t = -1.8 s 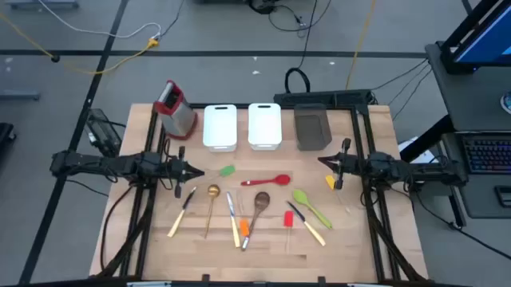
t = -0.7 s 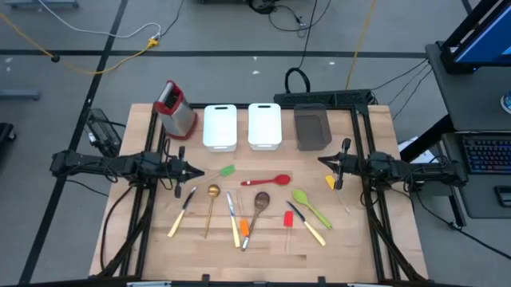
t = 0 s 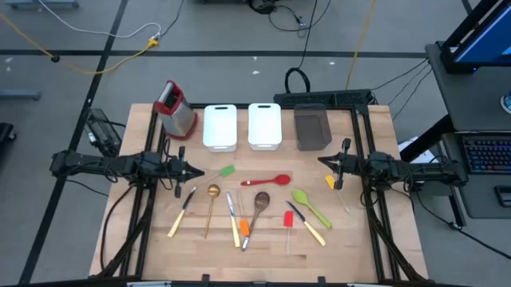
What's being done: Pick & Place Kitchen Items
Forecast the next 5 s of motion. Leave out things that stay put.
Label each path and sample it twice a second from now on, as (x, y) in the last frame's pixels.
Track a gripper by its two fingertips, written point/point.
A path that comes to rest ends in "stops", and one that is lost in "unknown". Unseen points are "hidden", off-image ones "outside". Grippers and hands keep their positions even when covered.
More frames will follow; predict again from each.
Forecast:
robot's right gripper: (316, 162)/(316, 162) (316, 162)/(317, 162) (321, 154)/(321, 154) (324, 152)/(324, 151) (330, 147)/(330, 147) (317, 153)/(317, 153) (327, 170)/(327, 170) (344, 184)/(344, 184) (342, 185)/(348, 182) (338, 188)/(346, 184) (334, 194)/(341, 191)

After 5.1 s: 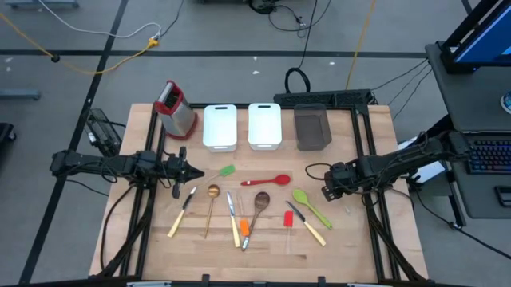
yellow silicone brush with clear handle: (337, 192) (337, 192) (337, 193) (336, 193) (334, 193) (333, 192) (331, 191) (328, 188) (320, 185) (301, 178) (302, 170)
robot's right gripper: (334, 194)/(341, 192) (334, 196)/(341, 194) (338, 196)/(341, 194) (337, 195)/(338, 194) (332, 192)/(333, 192) (332, 192)/(332, 192) (330, 191)/(330, 191) (328, 190)/(328, 190) (320, 190)/(320, 190) (301, 179)/(301, 179) (303, 172)/(303, 172)

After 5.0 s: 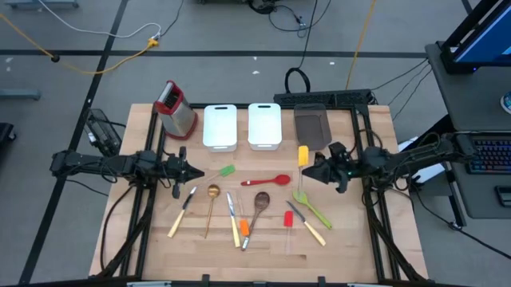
yellow silicone brush with clear handle: (302, 170) (306, 170) (302, 144) (307, 120) (313, 113) (316, 115) (315, 118) (313, 121) (313, 122) stops
robot's right gripper: (303, 172)/(303, 172) (307, 171)/(307, 171) (302, 145)/(302, 145) (307, 121)/(307, 121) (313, 114)/(313, 114) (316, 117)/(316, 117) (314, 120)/(314, 120) (312, 123)/(312, 123) stops

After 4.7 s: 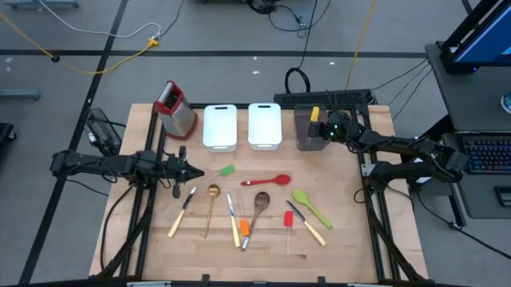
robot's left gripper: (205, 174)/(205, 175) (205, 174)/(205, 175) (205, 174)/(205, 175) (205, 174)/(205, 175) (205, 174)/(205, 175) (205, 174)/(205, 175) (205, 173)/(205, 175) (205, 172)/(205, 174) (201, 170)/(201, 172) (191, 174)/(191, 175) (203, 173)/(204, 173)
robot's right gripper: (311, 127)/(312, 127) (309, 122)/(310, 122) (300, 131)/(300, 131) (298, 151)/(298, 151) (298, 159)/(298, 159) (301, 160)/(301, 160) (314, 159)/(314, 159) (319, 162)/(319, 162) stops

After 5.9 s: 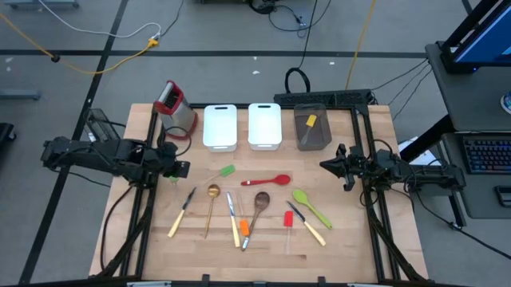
robot's left gripper: (187, 173)/(188, 173) (185, 173)/(187, 173) (184, 169)/(192, 170) (191, 181)/(200, 183) (171, 189)/(183, 190) (169, 189)/(181, 190) (168, 189)/(180, 190) (172, 190)/(184, 191) (172, 189)/(184, 190) (173, 189)/(184, 190) (178, 189)/(181, 189)

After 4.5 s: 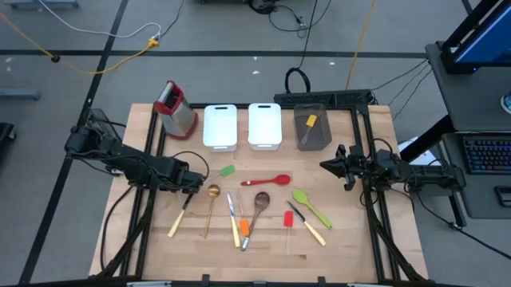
robot's left gripper: (173, 189)/(184, 190) (178, 189)/(181, 189) (176, 186)/(176, 186) (176, 186)/(176, 186) (178, 184)/(178, 184) (179, 181)/(180, 181) (180, 177)/(182, 176) (174, 176)/(185, 175) (172, 177)/(185, 177) (173, 180)/(185, 180) (171, 181)/(183, 182)

